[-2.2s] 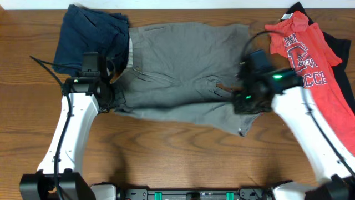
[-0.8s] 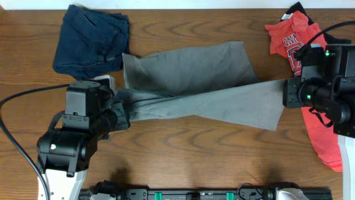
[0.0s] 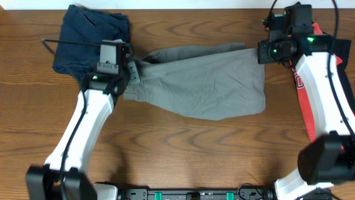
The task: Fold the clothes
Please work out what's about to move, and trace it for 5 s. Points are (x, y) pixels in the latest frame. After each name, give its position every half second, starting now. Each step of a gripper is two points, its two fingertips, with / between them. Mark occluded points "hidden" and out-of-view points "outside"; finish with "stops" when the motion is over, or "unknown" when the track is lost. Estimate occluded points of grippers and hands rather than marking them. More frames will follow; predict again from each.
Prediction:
grey shorts: (199, 81) (196, 75) (193, 73) (193, 73) (193, 73) (193, 73) (192, 75) (187, 79) (190, 80) (195, 80) (202, 78)
robot's left gripper: (127, 69)/(127, 69) (129, 54)/(133, 53) (114, 60)/(139, 56) (112, 77)/(137, 76) (122, 75)/(144, 78) (135, 78)/(140, 79) (134, 75)/(134, 75) (128, 79)/(129, 79) (140, 69)/(141, 69) (180, 64)/(181, 64) (213, 67)/(213, 68)
robot's right gripper: (261, 51)/(261, 51) (254, 44)/(254, 44) (239, 46)/(264, 43) (230, 54)/(251, 50) (229, 55)/(249, 51) (231, 55)/(246, 51) (230, 65)/(230, 65) (228, 69)/(228, 69) (227, 80)/(227, 80) stops

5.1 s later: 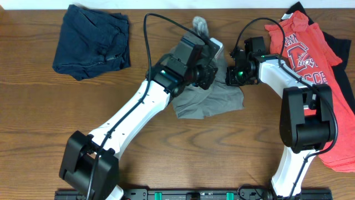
robot's left gripper: (216, 67)/(216, 67) (208, 59)/(230, 73) (205, 40)/(230, 57) (164, 44)/(192, 54) (153, 46)/(181, 54) (153, 47)/(181, 55) (153, 47)/(181, 56) (152, 48)/(181, 56) (152, 48)/(180, 57) (152, 49)/(180, 57) (154, 54)/(181, 61)
robot's right gripper: (226, 80)/(226, 80) (226, 79)/(226, 79) (247, 48)/(254, 49) (206, 53)/(223, 47) (203, 47)/(224, 51) (204, 44)/(221, 56) (199, 48)/(214, 59) (199, 48)/(214, 54) (210, 51)/(228, 54) (216, 62)/(216, 62) (228, 94)/(228, 94)

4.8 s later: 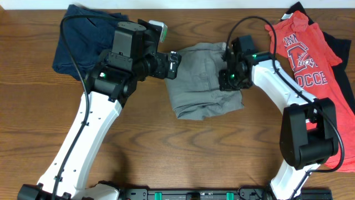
grey shorts: (203, 82) (208, 84) (208, 84) (208, 84) (208, 84) (208, 84) (208, 83) (205, 74) (194, 60) (190, 61) (189, 60)
robot's left gripper: (153, 50)/(180, 58) (154, 60)/(181, 67) (163, 68)/(188, 75) (185, 91)/(207, 98) (157, 82)/(178, 86) (165, 81)/(183, 88) (197, 95)/(209, 113) (189, 81)/(200, 100) (153, 65)/(165, 84) (183, 52)/(197, 76) (194, 74)/(204, 96)
robot's right gripper: (222, 87)/(222, 87) (228, 96)/(228, 96) (231, 61)/(248, 64) (247, 52)/(266, 57) (248, 54)/(268, 59) (249, 54)/(269, 59) (249, 55)/(269, 60) (249, 56)/(269, 61) stops

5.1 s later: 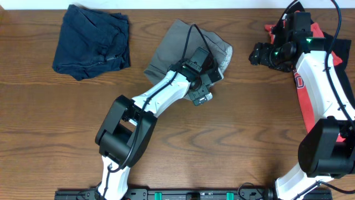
grey shorts: (189, 60) (189, 60) (188, 59) (167, 45) (135, 24) (89, 13) (64, 14) (75, 27) (86, 39) stops
robot's left gripper: (194, 75)/(204, 97) (195, 81)/(203, 99) (198, 88)/(199, 89) (179, 49)/(180, 50) (132, 11)/(134, 12) outside outside (72, 26)/(74, 26) (99, 54)/(110, 62) (92, 22)/(115, 34) (78, 33)/(102, 34)
robot's right gripper: (250, 57)/(271, 63) (250, 57)/(271, 62) (251, 56)/(272, 62) (252, 56)/(273, 62) (252, 57)/(273, 62) (252, 56)/(273, 62) (252, 52)/(272, 57) stops

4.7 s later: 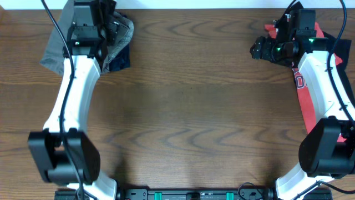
robot's left gripper: (83, 15)/(107, 24) (81, 41)/(106, 41) (67, 21)/(96, 20) outside (47, 15)/(83, 12) (55, 36)/(90, 35) (56, 40)/(91, 40) stops
robot's right gripper: (251, 50)/(272, 55) (251, 50)/(272, 55) (249, 50)/(274, 53) (241, 59)/(268, 48) (239, 63)/(265, 51) (239, 52)/(267, 38) (237, 87)/(265, 72) (239, 118)/(266, 105) (240, 120)/(268, 109) (242, 119)/(272, 108) (242, 119)/(272, 108)

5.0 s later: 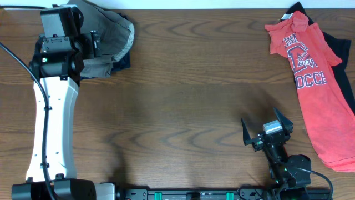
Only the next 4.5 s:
robot's left gripper: (56, 40)/(91, 40) (56, 40)/(91, 40) (54, 51)/(91, 50) (71, 93)/(105, 91) (85, 117)/(114, 113) (81, 114)/(112, 109) (85, 115)/(115, 111) stops

